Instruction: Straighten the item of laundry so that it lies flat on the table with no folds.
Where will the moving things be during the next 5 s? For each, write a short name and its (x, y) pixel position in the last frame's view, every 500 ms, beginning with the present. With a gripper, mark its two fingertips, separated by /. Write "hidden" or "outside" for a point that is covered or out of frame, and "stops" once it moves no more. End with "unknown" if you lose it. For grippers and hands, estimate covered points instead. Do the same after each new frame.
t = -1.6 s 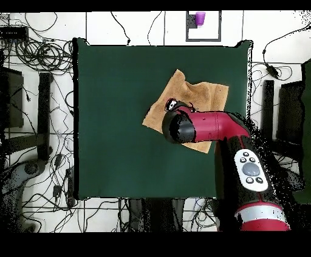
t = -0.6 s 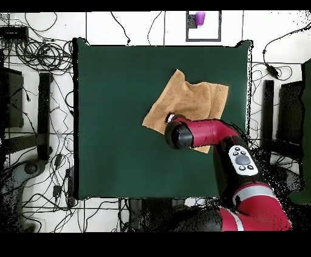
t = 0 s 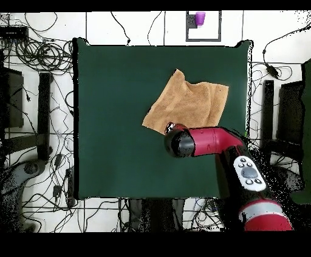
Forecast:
tan towel: (189, 111) (189, 111) (189, 111) (189, 111) (189, 111) (189, 110) (190, 106) (192, 101) (193, 97) stops
gripper: (176, 123)/(184, 126) (182, 153)/(191, 158) (183, 158)/(192, 163) (184, 152)/(193, 157) (185, 127)/(193, 131) (188, 109)/(196, 113) (190, 100)/(198, 104) (192, 92)/(200, 97) (193, 89)/(201, 93) (195, 97)/(203, 102) (197, 116)/(205, 121)

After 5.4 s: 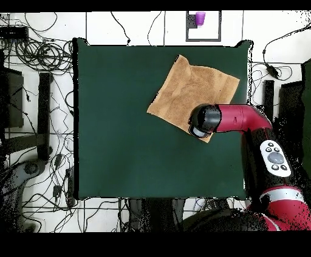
gripper: (198, 122)/(206, 127) (200, 124)/(208, 128) (200, 125)/(208, 129) (207, 127)/(216, 130) (210, 129)/(219, 131) (215, 128)/(224, 131) (212, 126)/(220, 130) (212, 126)/(220, 129) (212, 126)/(220, 129) (214, 126)/(214, 126) (214, 126)/(214, 126)

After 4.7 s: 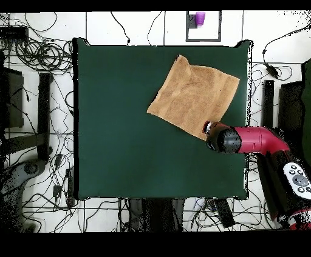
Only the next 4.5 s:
tan towel: (193, 98) (193, 98) (193, 98) (193, 99) (194, 102) (196, 107) (197, 110) stops
gripper: (214, 126)/(214, 126) (214, 126)/(214, 126) (214, 126)/(214, 126) (214, 129)/(214, 129) (213, 134)/(213, 134) (214, 141)/(214, 141) (215, 147)/(215, 147) (212, 146)/(214, 147) (207, 145)/(216, 148) (205, 140)/(214, 142)

